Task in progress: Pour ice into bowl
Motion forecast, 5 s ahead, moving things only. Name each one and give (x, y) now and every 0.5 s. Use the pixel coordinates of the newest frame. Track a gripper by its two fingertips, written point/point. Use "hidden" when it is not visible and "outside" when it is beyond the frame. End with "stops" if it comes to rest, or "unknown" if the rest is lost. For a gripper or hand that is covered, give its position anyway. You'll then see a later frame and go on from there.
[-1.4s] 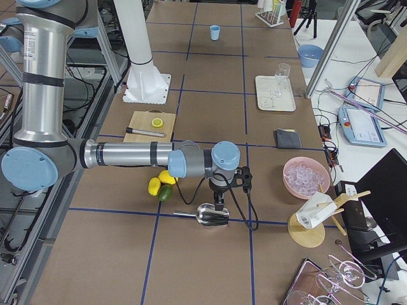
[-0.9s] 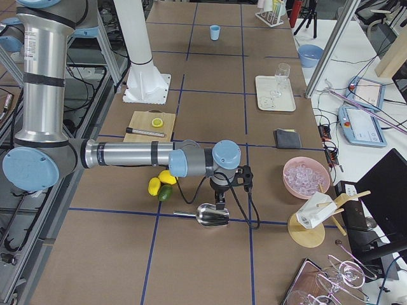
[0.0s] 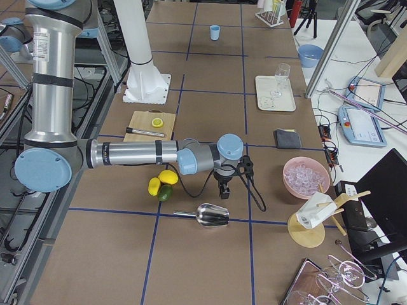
pale green bowl: hidden hidden (223, 163) (223, 161) (223, 159) (222, 139) (220, 109) (219, 80) (219, 75) stops
robot's right gripper: (219, 176)/(222, 195) (221, 160)/(223, 178) (221, 161)/(222, 178) (220, 165)/(220, 178) (220, 169)/(220, 170) (224, 146)/(224, 148) (220, 109)/(220, 110) (212, 83)/(212, 84) (212, 79)/(211, 79) stops

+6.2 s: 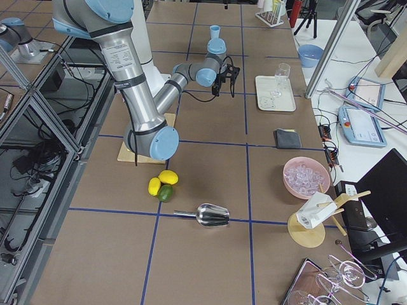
robot's left gripper: (229, 4)/(226, 9) (223, 10)/(221, 14) (221, 9)/(218, 14) (219, 11)/(217, 17) (215, 18)/(214, 24) (212, 21)/(212, 27) (208, 26)/(208, 32) (209, 27)/(210, 33) (210, 30)/(210, 36) (212, 30)/(212, 36) (214, 30)/(215, 37)
robot's right gripper: (223, 82)/(217, 95) (222, 90)/(216, 103) (223, 92)/(217, 104) (222, 92)/(216, 105) (222, 91)/(217, 104) (222, 91)/(216, 104) (222, 91)/(216, 104) (221, 96)/(215, 109) stops

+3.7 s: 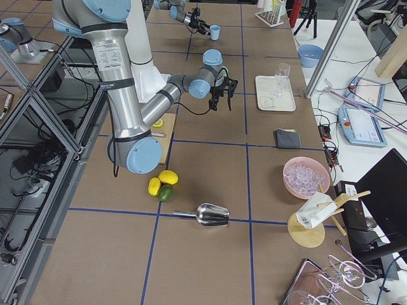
light blue cup: (215, 32) (215, 32) (215, 32) (215, 32) (217, 31) (219, 29) (220, 34) (220, 39) (221, 44) (221, 47) (222, 49)
robot's left gripper: (210, 28)/(210, 34) (211, 31)/(211, 37) (213, 29)/(214, 36) (215, 30)/(216, 37) (217, 29)/(219, 35) (221, 28)/(221, 33) (224, 33)/(223, 38) (226, 41)/(223, 47) (227, 44)/(223, 53) (227, 49)/(223, 58) (227, 51)/(223, 58)

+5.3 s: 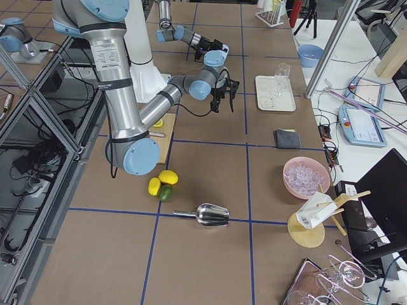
light blue cup: (222, 51) (221, 50) (221, 50) (221, 48) (221, 43) (220, 38) (220, 33) (219, 28) (219, 30) stops
robot's left gripper: (227, 51)/(223, 56) (227, 52)/(223, 56) (226, 53)/(223, 56) (227, 47)/(223, 54) (226, 42)/(221, 51) (223, 38)/(221, 45) (220, 31)/(220, 35) (222, 28)/(222, 31) (222, 30)/(222, 34) stops

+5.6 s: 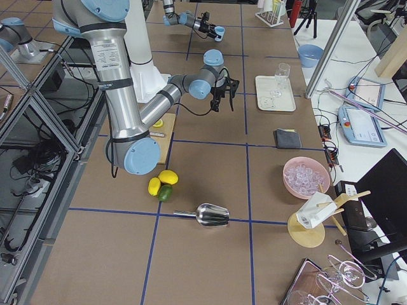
robot's left gripper: (221, 31)/(221, 37) (219, 33)/(218, 40) (215, 31)/(213, 37) (211, 33)/(209, 39) (206, 31)/(202, 36) (207, 22)/(203, 28) (213, 14)/(207, 20) (224, 10)/(218, 16) (232, 7)/(227, 13) stops
robot's right gripper: (222, 98)/(217, 111) (222, 98)/(217, 111) (222, 96)/(217, 110) (222, 94)/(216, 108) (221, 93)/(216, 107) (218, 88)/(213, 101) (213, 80)/(208, 93) (216, 75)/(210, 86) (219, 71)/(213, 81) (216, 75)/(211, 83) (215, 80)/(214, 81)

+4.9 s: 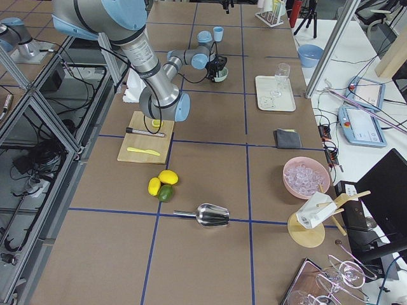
pale green bowl: (219, 74) (222, 83) (224, 91) (219, 112) (215, 136) (212, 151) hidden hidden hidden hidden hidden
robot's left gripper: (232, 7)/(227, 13) (231, 7)/(226, 13) (230, 4)/(227, 9) outside/(236, 1) outside outside outside outside outside outside outside
robot's right gripper: (215, 79)/(213, 82) (216, 82)/(216, 83) (217, 98)/(217, 99) (213, 120)/(213, 120) (212, 145)/(212, 146) (209, 160)/(209, 161) (209, 163)/(209, 164) (213, 157)/(210, 170) (218, 167)/(216, 186) (217, 184)/(217, 205) (220, 186)/(222, 208)

